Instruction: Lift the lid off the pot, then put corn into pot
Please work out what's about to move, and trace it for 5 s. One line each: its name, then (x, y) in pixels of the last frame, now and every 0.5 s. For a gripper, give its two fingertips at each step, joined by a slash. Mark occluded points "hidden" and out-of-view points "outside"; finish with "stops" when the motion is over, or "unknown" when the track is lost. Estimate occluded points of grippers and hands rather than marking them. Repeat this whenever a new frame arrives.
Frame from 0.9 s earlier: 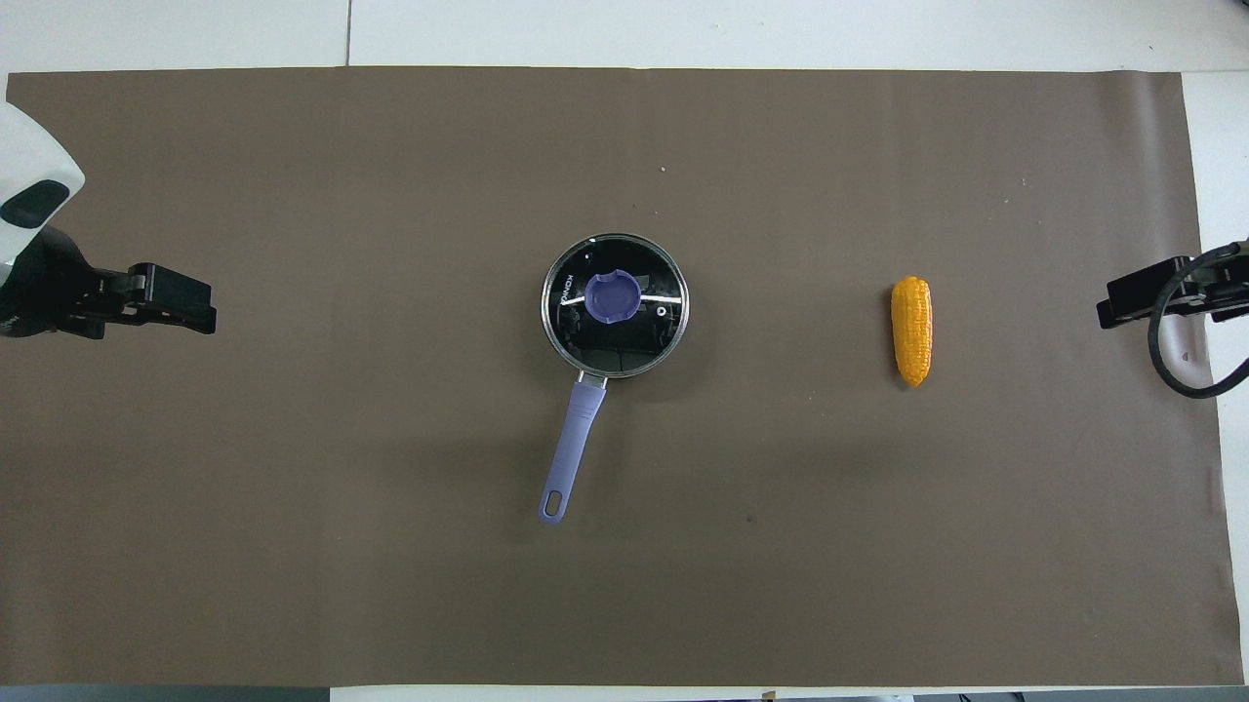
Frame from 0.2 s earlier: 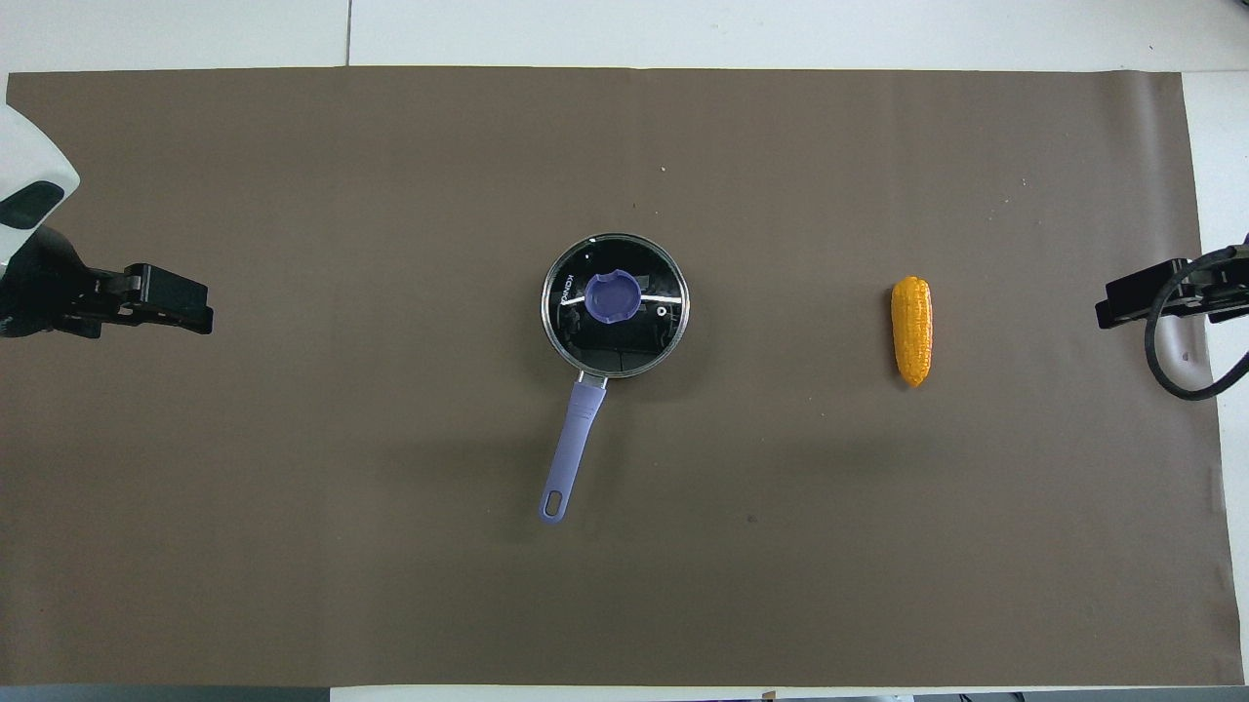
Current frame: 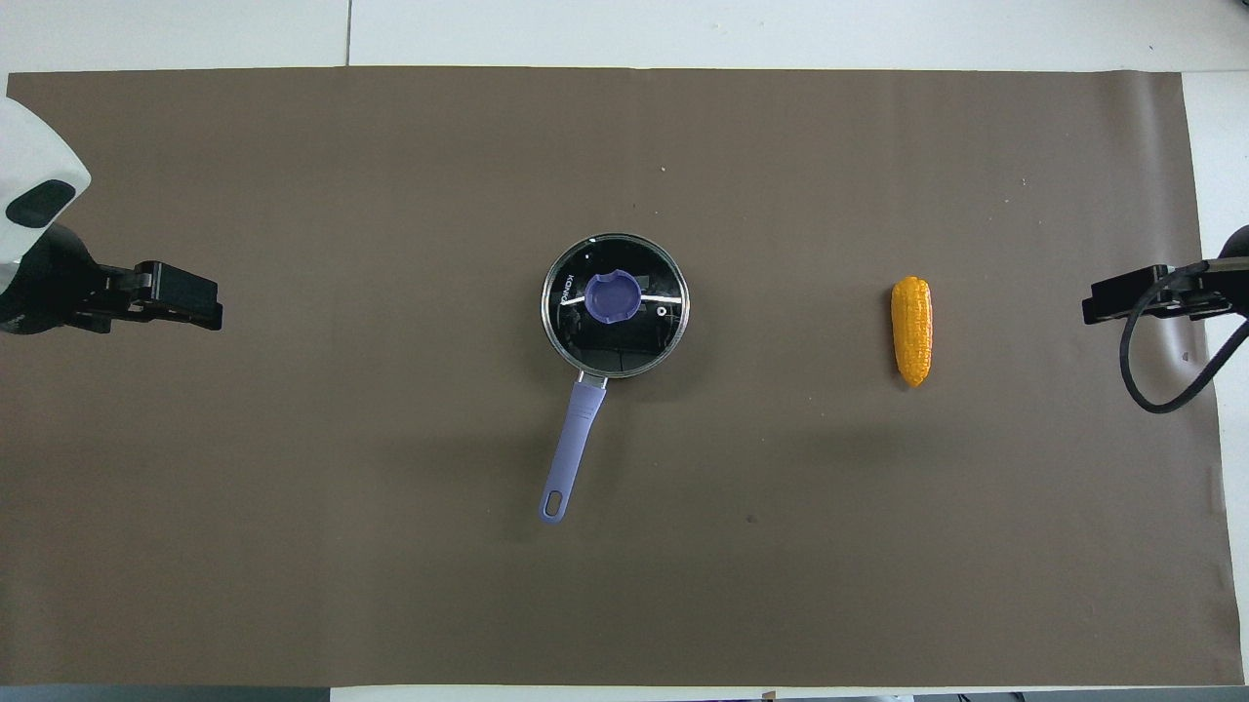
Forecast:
glass lid with purple knob: (615, 304) (615, 304) (615, 304) (615, 304) (615, 304) (615, 304) (615, 304) (613, 306) (613, 306) (573, 301) (389, 261)
yellow corn cob: (911, 330) (911, 330) (911, 330) (911, 330) (911, 330) (907, 326) (913, 307) (981, 282) (998, 276) (943, 256) (757, 246)
robot's left gripper: (212, 315)/(106, 319) (463, 280)/(367, 291) (650, 280)/(571, 288) (651, 280)/(573, 287) (650, 285)/(574, 295) (645, 287)/(571, 296) (644, 286)/(572, 296) (637, 287)/(582, 295) (636, 288)/(582, 295) (617, 287)/(559, 296) (409, 237)/(348, 242)
robot's right gripper: (1187, 311)/(1088, 314) (1061, 317)/(979, 320) (960, 312)/(889, 318) (957, 326)/(889, 331) (934, 338)/(877, 343) (915, 338)/(888, 341) (918, 317)/(889, 321) (985, 295)/(947, 300) (1010, 293)/(970, 298) (983, 281)/(944, 286) (764, 268)/(729, 267)

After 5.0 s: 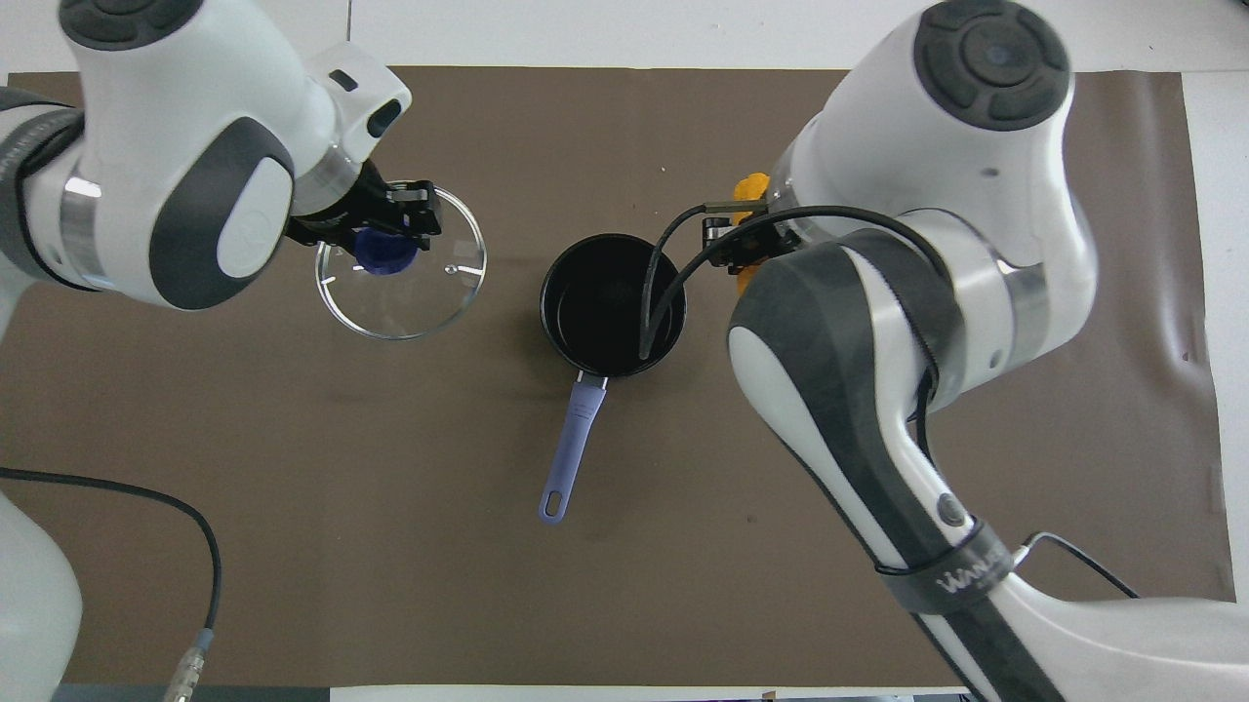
glass lid with purple knob: (400, 259) (266, 283) (269, 315) stops
yellow corn cob: (757, 246) hidden (617, 302) (609, 309) stops
robot's left gripper: (430, 240)/(368, 246) (276, 267)/(223, 268) (278, 303)/(228, 303) (280, 291)/(208, 289) (266, 279)/(180, 280) (207, 344)/(106, 347) (191, 332)/(86, 339) (190, 323)/(88, 333) (176, 323)/(71, 329) (167, 323)/(62, 329) (158, 323)/(53, 330)
robot's right gripper: (781, 265)/(745, 265) (655, 299)/(624, 299) (645, 313)/(616, 313) (635, 323)/(604, 324) (663, 295)/(588, 299) (891, 217)/(801, 215) (1095, 257)/(989, 257) (1178, 331)/(1068, 331) (1219, 331)/(1106, 328) stops

